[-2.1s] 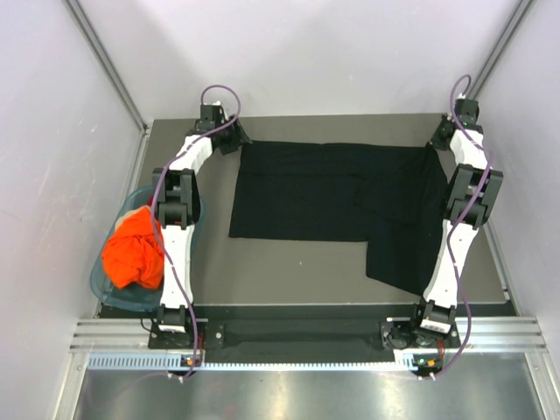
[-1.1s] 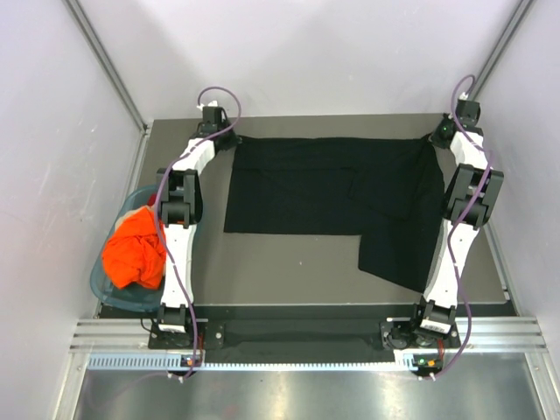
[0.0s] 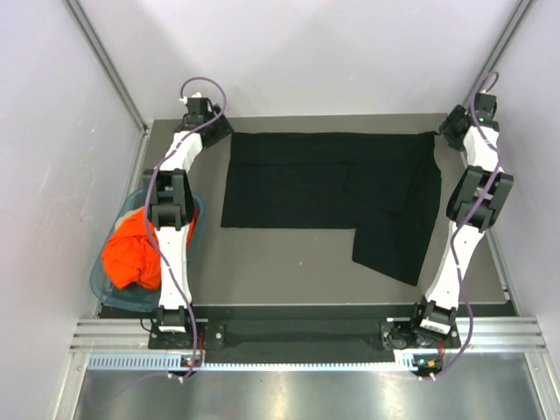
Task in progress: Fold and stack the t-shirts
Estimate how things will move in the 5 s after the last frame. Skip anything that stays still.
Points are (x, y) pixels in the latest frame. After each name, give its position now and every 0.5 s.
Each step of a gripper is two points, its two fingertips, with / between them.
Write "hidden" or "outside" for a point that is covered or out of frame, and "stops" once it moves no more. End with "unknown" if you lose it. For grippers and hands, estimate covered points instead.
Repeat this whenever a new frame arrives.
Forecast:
robot's left gripper: (219, 139)/(233, 130) (248, 153)/(263, 145) (229, 217)/(243, 213) (221, 228)/(236, 223) (221, 226)/(234, 222) (227, 226)/(230, 226) (229, 226)/(229, 226) (229, 226)/(229, 226) (227, 227)/(227, 227) (218, 233)/(218, 233) (217, 211)/(217, 211)
robot's right gripper: (436, 134)/(448, 144) (402, 178)/(418, 186) (379, 242)/(396, 246) (381, 247)/(400, 251) (391, 241)/(411, 248) (412, 268)/(426, 281) (414, 275)/(423, 285) (412, 274)/(414, 276) (422, 261)/(422, 261) (424, 267)/(424, 267) (436, 221)/(436, 222)

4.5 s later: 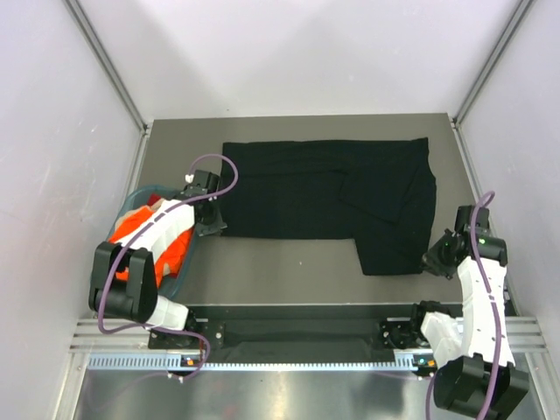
black t-shirt: (338, 197) (334, 188) (330, 180) (326, 177) (326, 175) stops
robot's left gripper: (218, 233)/(218, 233) (218, 211)/(218, 211) (226, 185)/(226, 185) (221, 184)/(221, 184) (225, 179)/(225, 179) (225, 176)/(225, 176) (224, 177)/(224, 177) (225, 176)/(225, 176) (226, 174)/(226, 174) (224, 172)/(228, 171) (216, 172)/(230, 167)
robot's right gripper: (424, 267)/(424, 267) (436, 221)/(436, 221) (430, 170)/(430, 170) (411, 146)/(411, 146) (405, 142)/(405, 142) (404, 134)/(404, 134) (402, 132)/(402, 132) (401, 134)/(401, 134) (403, 132)/(403, 132) (406, 135)/(406, 135) (407, 131)/(411, 139)

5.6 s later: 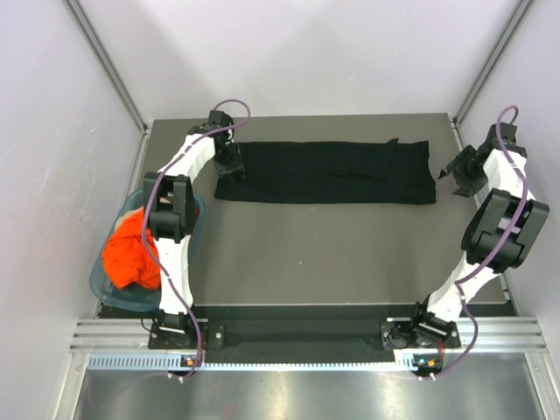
robot's left gripper: (234, 180)/(243, 177) (238, 184)/(244, 182) (234, 183)/(241, 180) (233, 183)/(240, 181) (232, 180)/(240, 177) (252, 175)/(257, 171) (251, 172)/(257, 168) (244, 171)/(251, 167) stops
robot's right gripper: (439, 179)/(453, 193) (428, 194)/(440, 205) (431, 201)/(431, 202) (436, 209)/(436, 209) (438, 207)/(446, 214) (409, 155)/(422, 166) (383, 167)/(394, 176) (375, 161)/(383, 168) (348, 121)/(353, 129) (399, 150)/(408, 158) (403, 149)/(413, 156)

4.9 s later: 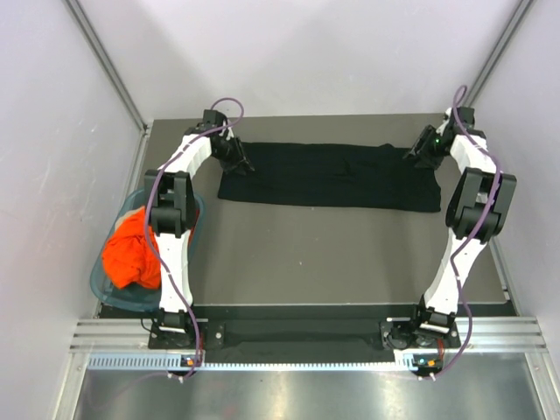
robot's left gripper: (246, 173)/(253, 169) (246, 178)/(253, 174) (245, 183)/(252, 179) (245, 183)/(252, 178) (245, 182)/(252, 178) (246, 182)/(253, 178) (259, 174)/(267, 168) (328, 153)/(335, 147) (335, 158)/(340, 153) (343, 159)/(348, 152) (347, 156)/(352, 150)
robot's right gripper: (405, 158)/(415, 165) (396, 133)/(405, 139) (384, 141)/(392, 146) (384, 142)/(388, 145) (387, 132)/(387, 132) (385, 137)/(385, 137) (390, 135)/(391, 135) (393, 143)/(394, 144) (398, 147)/(398, 148) (399, 148)/(399, 148) (403, 148)/(403, 148)

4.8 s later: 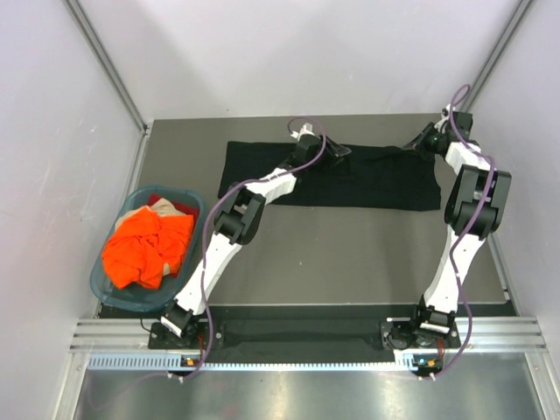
robot's left gripper: (343, 158)/(349, 151) (349, 159)/(355, 152) (352, 159)/(353, 158) (355, 164)/(357, 163) (357, 163)/(359, 163) (364, 171)/(366, 171) (362, 191)/(369, 194) (346, 165)/(360, 167) (347, 175)/(360, 177) (350, 175)/(358, 176) (354, 175)/(357, 175)
robot's right gripper: (403, 149)/(403, 149) (402, 148)/(402, 148) (404, 145)/(405, 145) (408, 150)/(408, 151) (407, 154)/(407, 154) (416, 158)/(416, 159) (421, 166)/(422, 167) (420, 150)/(427, 157) (406, 145)/(412, 151) (402, 154)/(407, 159) (403, 154)/(405, 157)

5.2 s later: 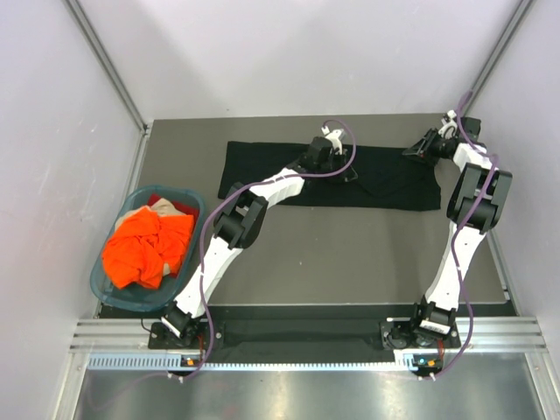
black t-shirt: (331, 176) (331, 176) (331, 176) (331, 176) (331, 176) (331, 176) (331, 176) (332, 175) (344, 169) (348, 168) (349, 167)
robot's left gripper: (353, 176)/(357, 176) (353, 176)/(356, 177) (354, 177)/(354, 177) (348, 175)/(356, 176) (324, 162)/(337, 162) (236, 159)/(249, 156) (244, 171)/(256, 167) (242, 180)/(254, 177) (251, 184)/(263, 182) (260, 205)/(273, 206) (272, 199)/(278, 198)
robot's right gripper: (402, 154)/(405, 157) (401, 158)/(404, 161) (405, 159)/(405, 159) (406, 155)/(408, 157) (422, 148)/(432, 156) (422, 168)/(434, 184) (422, 200)/(431, 215) (426, 196)/(430, 203) (443, 164)/(444, 166) (437, 157)/(446, 167) (420, 144)/(421, 145)

